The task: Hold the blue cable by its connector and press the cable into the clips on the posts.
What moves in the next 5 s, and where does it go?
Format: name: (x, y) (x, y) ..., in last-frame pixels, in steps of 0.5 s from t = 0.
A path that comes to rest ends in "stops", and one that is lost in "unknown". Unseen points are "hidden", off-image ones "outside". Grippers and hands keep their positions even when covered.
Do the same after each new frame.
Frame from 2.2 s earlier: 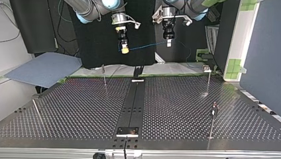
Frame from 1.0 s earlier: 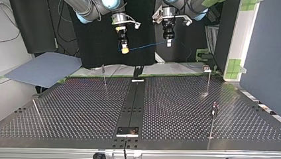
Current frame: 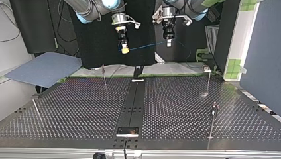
blue cable: (166, 42) (166, 42) (167, 42) (167, 42) (168, 41) (169, 42) (172, 43) (176, 48) (180, 55) (183, 60) (185, 63)
robot's left gripper: (169, 46) (169, 46) (169, 46) (169, 47) (172, 46) (173, 44) (179, 42) (183, 52) (194, 58) (201, 60) (207, 64)
robot's right gripper: (126, 50) (126, 50) (131, 47) (131, 45) (131, 45) (132, 47) (133, 53) (134, 60) (134, 65) (138, 67) (141, 70)

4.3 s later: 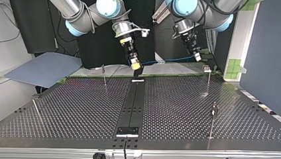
blue cable: (182, 58) (184, 62) (186, 65) (189, 69) (193, 76) (200, 85) (206, 93) (209, 101) (211, 103) (211, 104) (211, 108)
robot's left gripper: (199, 59) (205, 63) (208, 66) (209, 68) (216, 77) (230, 92) (238, 101) (240, 108) (245, 113) (244, 119) (245, 125)
robot's right gripper: (137, 66) (140, 69) (143, 71) (144, 73) (146, 77) (147, 83) (148, 88) (152, 91) (152, 94) (147, 97) (140, 103)

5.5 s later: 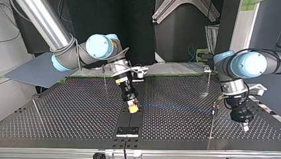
blue cable: (210, 112) (209, 112) (208, 111) (207, 110) (207, 110) (207, 112) (206, 114) stops
robot's left gripper: (247, 130) (242, 133) (237, 131) (235, 131) (234, 125) (233, 121) (230, 111) (226, 109) (225, 105) (224, 103) (224, 99)
robot's right gripper: (135, 107) (134, 115) (132, 116) (133, 114) stops

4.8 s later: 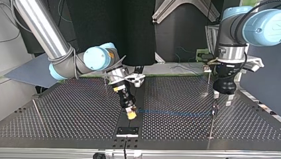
robot's left gripper: (223, 101) (222, 98) (218, 98) (218, 96) (219, 96) (217, 97) (210, 102) (206, 107) (190, 113) (190, 116) (192, 121)

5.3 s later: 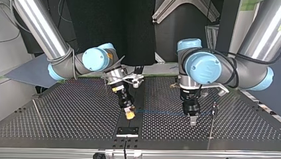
blue cable: (204, 114) (204, 114) (204, 112) (203, 107) (201, 103) (198, 99) (196, 98) (194, 97) (192, 100) (190, 98) (189, 98)
robot's left gripper: (192, 120) (194, 122) (192, 119) (184, 108) (172, 91) (163, 81) (155, 76) (142, 72) (138, 70) (134, 67) (128, 64)
robot's right gripper: (132, 113) (132, 113) (132, 112) (131, 101) (125, 91) (120, 84) (114, 78) (109, 68) (106, 52) (95, 53) (92, 54)

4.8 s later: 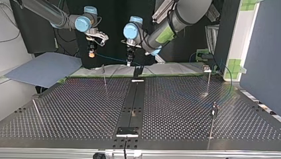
blue cable: (189, 98) (188, 97) (186, 96) (186, 97) (185, 96) (184, 95) (183, 94) (180, 91) (180, 86) (180, 82) (180, 83)
robot's left gripper: (129, 65) (123, 60) (119, 57) (118, 60) (116, 60) (117, 62) (115, 62) (112, 63) (113, 64) (113, 68) (116, 71)
robot's right gripper: (93, 54) (91, 54) (89, 57) (89, 58) (89, 58) (86, 60) (83, 61) (78, 63) (76, 63) stops

